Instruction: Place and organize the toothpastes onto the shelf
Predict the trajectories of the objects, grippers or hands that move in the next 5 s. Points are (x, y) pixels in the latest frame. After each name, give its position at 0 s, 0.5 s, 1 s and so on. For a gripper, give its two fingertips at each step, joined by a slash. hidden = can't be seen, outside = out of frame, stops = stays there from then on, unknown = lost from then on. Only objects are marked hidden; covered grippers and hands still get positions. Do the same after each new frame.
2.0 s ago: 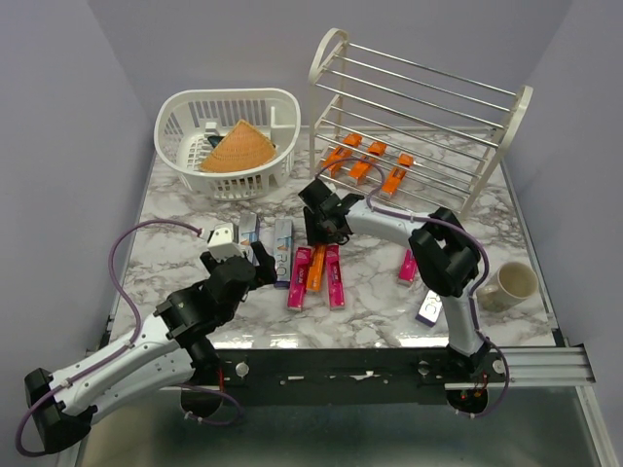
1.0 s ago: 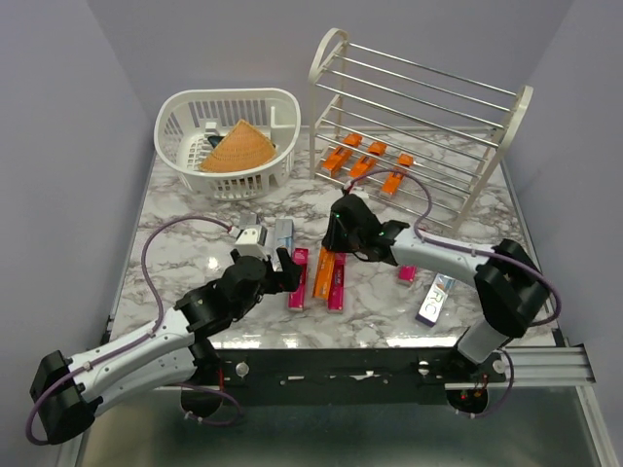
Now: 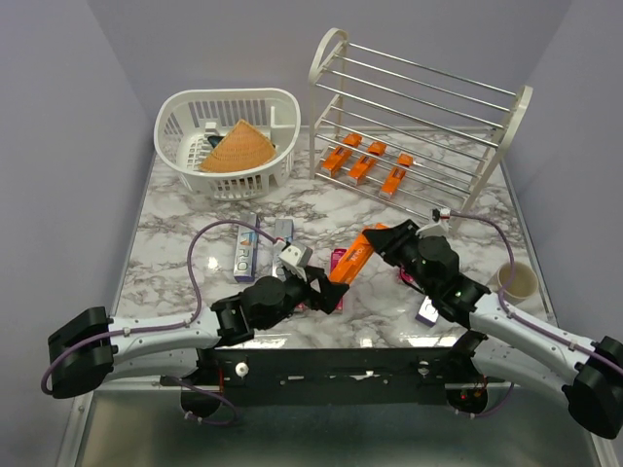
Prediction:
orange toothpaste box: (357, 255) (361, 258) (364, 259) (383, 241) (414, 214) (427, 196) (435, 191) (437, 188) (437, 192) stops
robot's left gripper: (324, 270)/(348, 284) (337, 271)/(349, 278) (343, 272)/(352, 277) (363, 251)/(373, 256) (394, 222)/(405, 227) (407, 204)/(417, 208) (415, 201)/(424, 204) (420, 196)/(429, 199) (417, 198)/(433, 202) (412, 201)/(435, 207) (415, 195)/(437, 200)
robot's right gripper: (366, 231)/(372, 235) (372, 233)/(377, 237) (377, 229)/(385, 238) (419, 219)/(437, 233) (468, 226)/(490, 241) stops

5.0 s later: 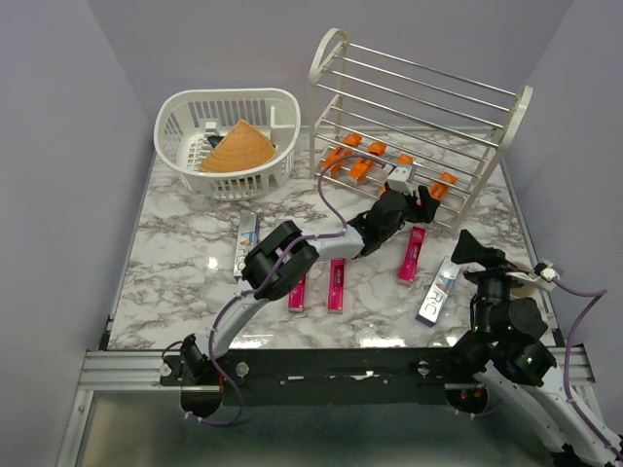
robot's left gripper: (415, 196)/(437, 200) (417, 201)/(432, 203) (416, 209)/(429, 211) (424, 205)/(438, 207) (418, 209)/(432, 212) (386, 208)/(406, 210) (298, 215)/(331, 214) (198, 227)/(236, 222) (179, 240)/(218, 233) stops
robot's right gripper: (466, 229)/(490, 246) (466, 229)/(490, 246) (465, 230)/(490, 246) (465, 230)/(490, 246) (464, 230)/(489, 246) (444, 225)/(474, 238) (399, 213)/(435, 217) (391, 206)/(417, 203) (404, 211)/(424, 201) (407, 212)/(422, 197) (413, 215)/(423, 201)

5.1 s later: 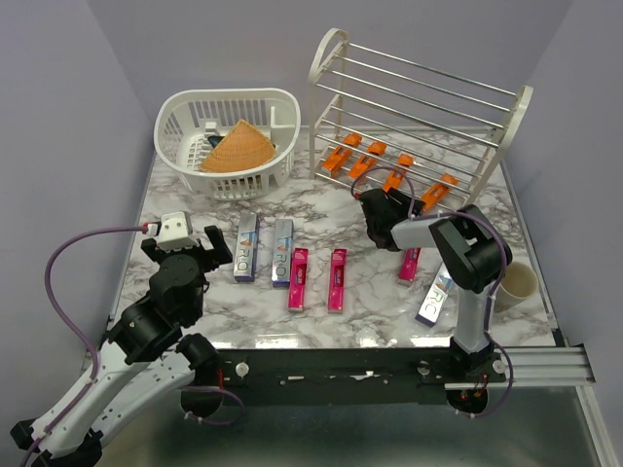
pink toothpaste box: (412, 256) (412, 256) (412, 256) (412, 256) (412, 256) (412, 256) (412, 256) (411, 255) hidden hidden (408, 167)
robot's right gripper: (413, 216)/(423, 202) (419, 214)/(428, 202) (426, 213)/(435, 203) (429, 215)/(438, 206) (399, 216)/(415, 205) (385, 239)/(418, 236) (394, 272)/(421, 277) (393, 276)/(413, 281) (391, 276)/(404, 278) (377, 257)/(390, 257) (396, 200)/(410, 200)

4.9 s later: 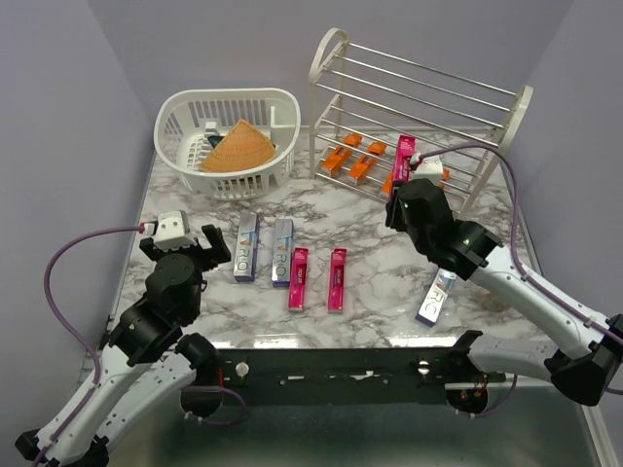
pink toothpaste box: (401, 170) (451, 147) (456, 146) (456, 147) hidden hidden (460, 151) stops
robot's right gripper: (390, 205)/(404, 205) (431, 176)/(445, 178) (436, 171)/(449, 173) (436, 169)/(455, 173) (442, 171)/(455, 174) (440, 170)/(462, 176) (418, 173)/(450, 178) (346, 246)/(377, 239) (318, 303)/(349, 295) (324, 314)/(350, 308) (325, 307)/(343, 304)

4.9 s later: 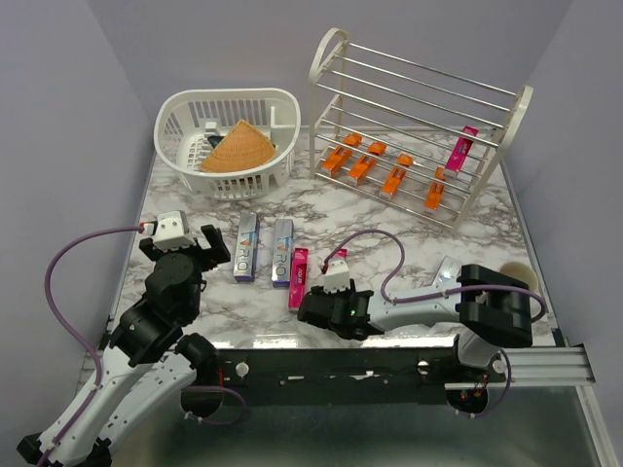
pink toothpaste box: (337, 280) (340, 272) (350, 235) (378, 172) (406, 131) hidden hidden hidden hidden (415, 137) (415, 137)
robot's right gripper: (323, 309)/(344, 305) (339, 302)/(353, 300) (342, 264)/(356, 263) (372, 198)/(386, 199) (393, 153)/(407, 156) (397, 150)/(412, 154) (397, 149)/(411, 153) (403, 150)/(415, 155) (395, 147)/(420, 158) (362, 165)/(396, 170) (296, 272)/(327, 261)

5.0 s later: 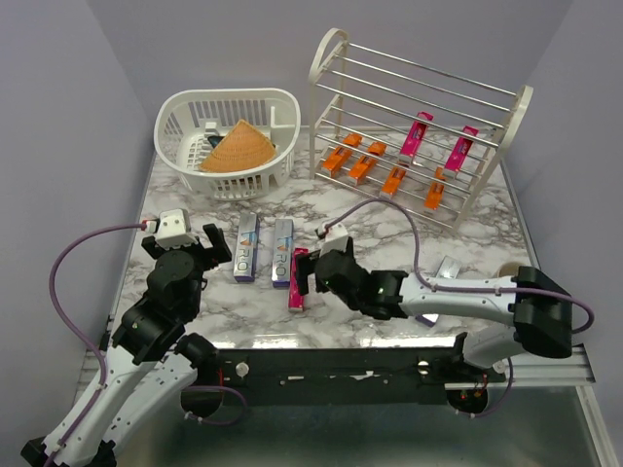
pink toothpaste box: (298, 279) (298, 279) (299, 275) (309, 271) (315, 264) (322, 256) (338, 222) (362, 151) (363, 116) hidden hidden
robot's right gripper: (296, 273)/(327, 261) (280, 311)/(310, 299) (296, 305)/(317, 298) (311, 296)/(332, 292) (306, 293)/(327, 287) (318, 292)/(331, 288) (335, 244)/(348, 242) (357, 177)/(372, 179) (352, 141)/(366, 144) (348, 142)/(363, 147) (347, 133)/(362, 138)

